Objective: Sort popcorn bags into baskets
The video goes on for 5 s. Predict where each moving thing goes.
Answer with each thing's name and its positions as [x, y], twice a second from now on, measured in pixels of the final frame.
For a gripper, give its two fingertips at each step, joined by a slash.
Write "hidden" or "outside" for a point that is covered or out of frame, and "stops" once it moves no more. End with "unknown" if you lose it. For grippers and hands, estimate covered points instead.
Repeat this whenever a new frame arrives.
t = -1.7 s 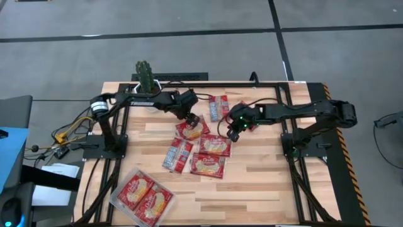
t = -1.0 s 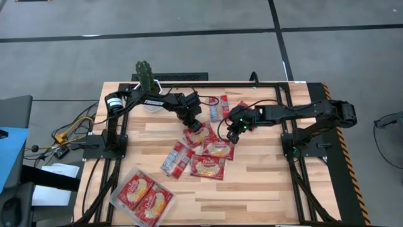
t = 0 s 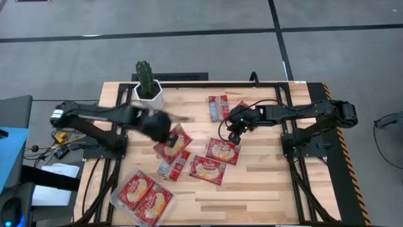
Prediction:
red popcorn bag: [173, 144] [154, 177] [139, 197] [138, 196] [138, 194] stops
red and blue popcorn bag: [174, 163] [174, 163] [174, 163] [174, 163] [174, 163] [174, 163] [174, 163] [174, 163] [176, 163] [179, 164] [184, 165]
robot's left gripper: [170, 139]/[170, 139] [152, 174]/[152, 175] [138, 197]/[138, 197] [135, 192]/[135, 192] [132, 188]/[133, 188] [125, 186]/[136, 190] [148, 160]/[157, 162] [164, 146]/[173, 151] [165, 157]/[173, 159] [168, 161]/[175, 162] [179, 164]/[183, 165]
robot's right gripper: [227, 130]/[227, 129] [226, 130]/[227, 130] [226, 131]/[226, 130] [226, 132]/[226, 131] [226, 131]/[226, 131] [226, 132]/[226, 131] [221, 131]/[222, 130] [223, 132]/[223, 131] [223, 136]/[223, 134] [221, 139]/[222, 138] [207, 152]/[207, 151]

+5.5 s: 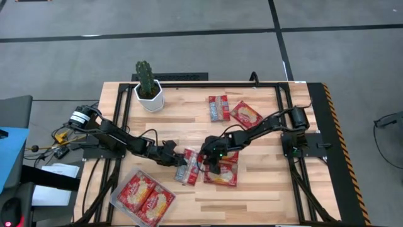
red and blue popcorn bag: [188, 166] [184, 167] [185, 163] [173, 167] [154, 185] [150, 199] [153, 204] stops
red and blue popcorn bag: [219, 108] [219, 108] [219, 108] [219, 108] [219, 108] [219, 108] [219, 108] [219, 108] [219, 109] [216, 117] [210, 128]
robot's left gripper: [180, 163]/[185, 163] [182, 161]/[187, 161] [186, 159]/[187, 159] [182, 155]/[182, 155] [156, 181]/[156, 181] [152, 199]/[152, 199] [157, 199]/[158, 200] [158, 186]/[164, 188] [169, 130]/[175, 131] [191, 115]/[197, 115] [199, 122]/[205, 122]
robot's right gripper: [203, 164]/[203, 164] [199, 161]/[199, 161] [201, 149]/[201, 149] [211, 128]/[211, 128] [213, 137]/[213, 137] [213, 139]/[213, 138] [213, 139]/[213, 138] [215, 137]/[216, 136] [223, 105]/[223, 105] [222, 114]/[222, 114] [215, 128]/[216, 128]

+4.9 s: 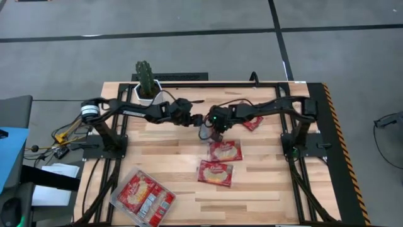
red and blue popcorn bag: [211, 128] [208, 129] [206, 129] [203, 129] [202, 129] [205, 129] [196, 142] [178, 165] [160, 187] [156, 197] [156, 204]
robot's left gripper: [198, 121]/[204, 121] [198, 128]/[203, 128] [196, 129]/[201, 127] [197, 131]/[202, 129] [199, 131]/[203, 130] [205, 131]/[205, 131] [204, 140]/[204, 140] [173, 170]/[173, 170] [155, 197]/[155, 197] [154, 209]/[154, 209] [152, 205]/[153, 207]
robot's right gripper: [214, 129]/[214, 128] [220, 127]/[220, 127] [216, 133]/[216, 133] [211, 133]/[211, 133] [209, 134]/[209, 134] [210, 133]/[210, 133] [223, 116]/[224, 115] [232, 111]/[232, 110] stops

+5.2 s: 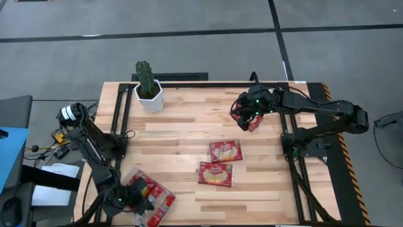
red popcorn bag: [225, 151] [225, 151] [225, 151] [225, 151] [225, 151] [225, 151] [217, 146] [214, 144] [214, 144] [198, 145] [155, 170]
robot's left gripper: [151, 207]/[154, 210] [148, 200]/[154, 204] [167, 154]/[171, 153] [192, 127]/[197, 128] [210, 131]/[214, 133] [210, 137]/[215, 141] [210, 141]/[215, 144] [211, 142]/[213, 145] [212, 141]/[212, 141] [195, 141]/[195, 141] [152, 166]/[152, 166]
robot's right gripper: [232, 113]/[232, 112] [232, 113]/[232, 112] [237, 129]/[238, 128] [246, 146]/[246, 146] [247, 155]/[248, 155] [242, 161]/[242, 160] [236, 151]/[236, 150] [229, 138]/[229, 138] [230, 132]/[230, 132] [243, 124]/[243, 124] [244, 125]/[244, 124]

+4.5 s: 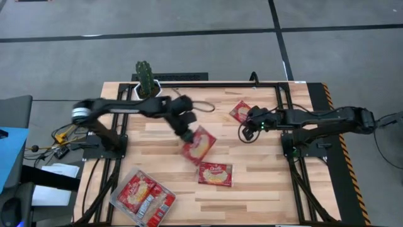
red popcorn bag: [198, 145] [155, 170] [136, 185] [136, 191] stops
red popcorn bag: [215, 174] [215, 174] [215, 174] [215, 174] [215, 174] [215, 174] [215, 174] [215, 174] [214, 174] [212, 175] [206, 176]
robot's left gripper: [195, 141]/[195, 141] [152, 166]/[152, 166] [131, 183]/[131, 183] [129, 193]/[129, 193] [128, 192]/[129, 193] [130, 179]/[134, 184] [168, 144]/[171, 148] [199, 143]/[200, 147] [208, 154]/[208, 160] [206, 159]/[205, 166] [205, 166]/[203, 173]
robot's right gripper: [243, 124]/[243, 124] [244, 125]/[244, 124] [244, 125]/[244, 124] [244, 125]/[244, 124] [244, 125]/[244, 124] [243, 125]/[244, 124] [242, 143]/[242, 143] [239, 169]/[239, 169] [229, 188]/[229, 188] [224, 187]/[224, 186] [222, 180]/[223, 180]

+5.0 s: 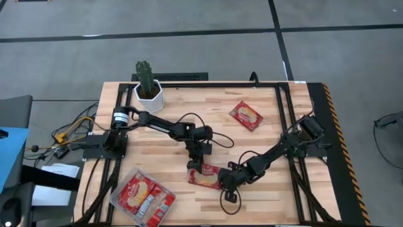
red popcorn bag: [206, 176] [196, 173] [195, 172] [191, 164] [166, 167] [143, 189] [149, 204] [151, 209] [152, 208] stops
robot's left gripper: [205, 166]/[203, 173] [203, 167]/[202, 175] [202, 167]/[201, 170] [201, 162]/[201, 162] [174, 155]/[174, 155] [150, 180]/[151, 180] [155, 197]/[156, 197] [157, 201]/[158, 202] [155, 198]/[158, 203] [160, 163]/[164, 166] [193, 131]/[197, 134]
robot's right gripper: [222, 180]/[223, 180] [214, 170]/[214, 169] [213, 167]/[213, 166] [227, 160]/[227, 159] [236, 151]/[236, 149] [234, 151]/[235, 151] [234, 149]/[234, 148] [236, 149]/[236, 148] [236, 148]/[236, 147] [239, 131]/[239, 130] [248, 112]/[249, 111]

